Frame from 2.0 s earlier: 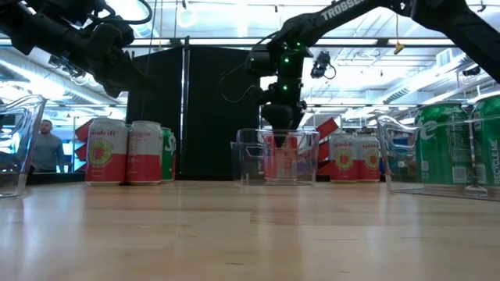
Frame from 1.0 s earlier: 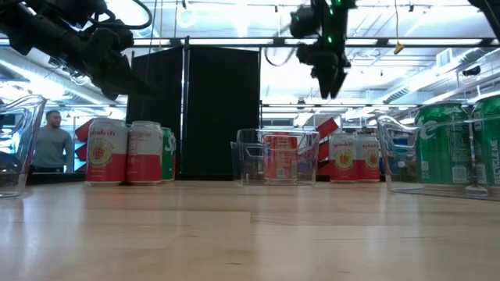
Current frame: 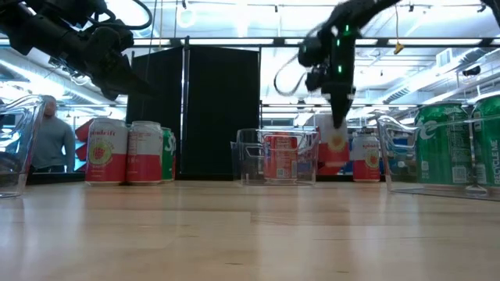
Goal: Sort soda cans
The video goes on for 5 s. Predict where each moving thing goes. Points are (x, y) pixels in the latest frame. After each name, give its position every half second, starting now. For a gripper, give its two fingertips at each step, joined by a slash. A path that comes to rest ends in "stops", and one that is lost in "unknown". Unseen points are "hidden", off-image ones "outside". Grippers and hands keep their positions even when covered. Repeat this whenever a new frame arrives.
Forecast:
pink and white Spindrift can: (332, 140) (301, 80) (240, 72) (202, 104) (203, 144) (194, 147) stops
robot's left gripper: (156, 94)/(156, 94) (158, 91)/(158, 91) (158, 91)/(158, 90) (157, 92)/(157, 92) (157, 92)/(157, 92) (157, 93)/(157, 92) (156, 93)/(156, 93) (160, 75)/(160, 74) (159, 75)/(158, 75) (174, 79)/(174, 78) (179, 68)/(177, 61)
robot's right gripper: (336, 126)/(339, 125) (308, 52)/(310, 58) (257, 49)/(255, 60) (215, 79)/(216, 88) (218, 122)/(219, 126) (203, 123)/(207, 127) (197, 119)/(202, 124) (230, 63)/(230, 68) (284, 101)/(284, 101) (310, 73)/(310, 73) (313, 81)/(313, 81)

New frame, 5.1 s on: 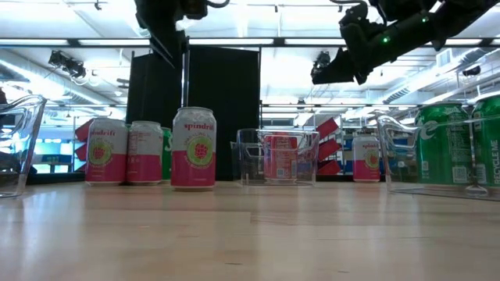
pink and white Spindrift can: (194, 148) (194, 148) (194, 148) (192, 148) (168, 114) (104, 52) (68, 52) (63, 94) (57, 136) (70, 137) (77, 137)
clear plastic bin: (14, 146) (14, 146) (14, 146) (14, 146) (14, 146) (14, 146) (21, 147) (33, 150) (45, 152) (53, 151) (56, 151)
robot's left gripper: (182, 70)/(179, 60) (187, 101)/(180, 85) (202, 118)/(197, 103) (200, 137)/(194, 124) (178, 117)/(168, 106) (113, 50)/(106, 27) (14, 25)/outside (7, 87)/(17, 75) (57, 126)/(73, 117) (70, 131)/(87, 118) (102, 116)/(116, 99)
robot's right gripper: (313, 82)/(313, 82) (312, 84)/(312, 84) (311, 81)/(311, 81) (312, 81)/(312, 81) (313, 83)/(313, 83) (314, 87)/(314, 87) (321, 103)/(321, 103) (319, 99)/(319, 99) (319, 99)/(319, 99) (319, 99)/(319, 99) (316, 92)/(316, 93)

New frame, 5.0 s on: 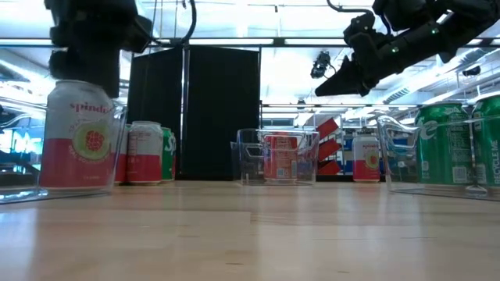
pink and white Spindrift can: (366, 158) (366, 158) (366, 158) (366, 158) (365, 158) (355, 147) (339, 120) (323, 93) (288, 94) (241, 113) (199, 132)
robot's left gripper: (102, 116)/(116, 99) (134, 93)/(140, 85) (177, 82)/(174, 74) (192, 82)/(190, 76) (195, 80)/(193, 75) (194, 80)/(192, 75) (193, 84)/(192, 79) (194, 85)/(194, 81) (186, 74)/(186, 69) stops
robot's right gripper: (316, 92)/(316, 93) (323, 98)/(331, 99) (345, 117)/(363, 117) (351, 142)/(370, 139) (346, 141)/(365, 139) (348, 136)/(369, 134) (347, 153)/(363, 151) (325, 96)/(336, 98) (289, 56)/(294, 66) (252, 93)/(258, 105) (190, 118)/(203, 125)

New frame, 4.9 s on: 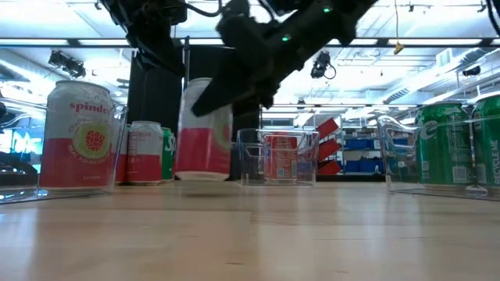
pink and white Spindrift can: (77, 137) (77, 137) (77, 137) (77, 137) (77, 137) (77, 137) (77, 137) (77, 137) (77, 137) (77, 137) (66, 136)
pink and white Spindrift can: (204, 129) (181, 143) (181, 144) (182, 144) (182, 144) (182, 144) (182, 144) (182, 144) (182, 144) (176, 123) (131, 35)
robot's left gripper: (185, 76)/(185, 72) (182, 77)/(182, 73) (181, 77)/(181, 72) (183, 70)/(182, 65) (170, 42)/(170, 42) (183, 51)/(177, 36) (188, 83)/(178, 58) (190, 105)/(183, 84) (189, 125)/(183, 106) (189, 109)/(182, 96) (143, 26)/outside
robot's right gripper: (198, 111)/(211, 120) (175, 128)/(190, 134) (173, 109)/(191, 118) (260, 74)/(259, 77) (289, 99)/(289, 99) (293, 97)/(293, 97) stops

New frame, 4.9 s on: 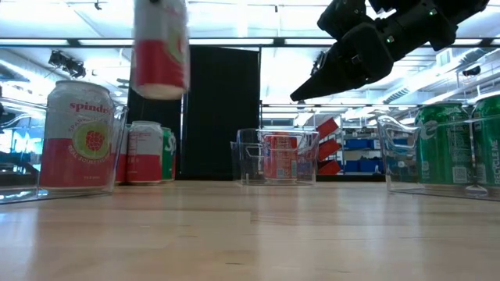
pink and white Spindrift can: (77, 137) (38, 134) (33, 133) (42, 134) (64, 137) (80, 138) stops
pink and white Spindrift can: (160, 44) (73, 16) hidden hidden (8, 126) (16, 130) (17, 128) (13, 128) stops
robot's left gripper: (167, 32)/(157, 6) outside outside outside (10, 99)/outside (28, 101)/outside (27, 100)/outside (30, 102)/outside (30, 88)/outside (26, 88)/outside (53, 42)/(24, 14)
robot's right gripper: (293, 98)/(293, 98) (293, 98)/(293, 98) (293, 97)/(293, 97) (292, 96)/(292, 96) (292, 95)/(292, 95) (292, 95)/(292, 95) (292, 94)/(292, 94) (291, 94)/(291, 94) (291, 94)/(291, 94) (289, 90)/(289, 90) (281, 73)/(281, 73)

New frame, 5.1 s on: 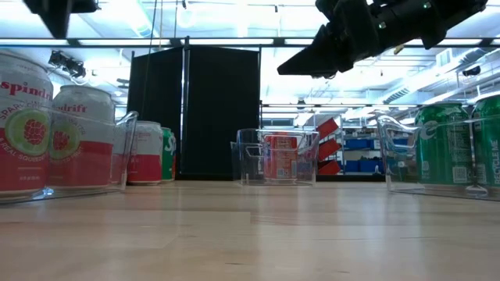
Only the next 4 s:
robot's left gripper: (62, 40)/(41, 17) (115, 66)/(112, 56) (181, 64)/(183, 59) (176, 79)/(181, 77) (173, 97)/(178, 97) (172, 104)/(177, 105) (156, 109)/(163, 108) (161, 117)/(171, 115) (159, 133)/(168, 133)

